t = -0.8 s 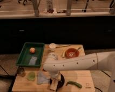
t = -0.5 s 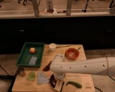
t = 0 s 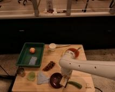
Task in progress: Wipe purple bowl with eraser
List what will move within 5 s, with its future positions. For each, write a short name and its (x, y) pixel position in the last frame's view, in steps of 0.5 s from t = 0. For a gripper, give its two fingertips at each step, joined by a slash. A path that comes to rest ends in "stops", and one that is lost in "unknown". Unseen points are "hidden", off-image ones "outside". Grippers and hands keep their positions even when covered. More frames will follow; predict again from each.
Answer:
wooden eraser: (64, 81) (60, 79) (59, 79) (59, 78) stops
robot's right gripper: (66, 78)/(65, 77) (62, 75)/(61, 74) (60, 74)/(59, 74) stops

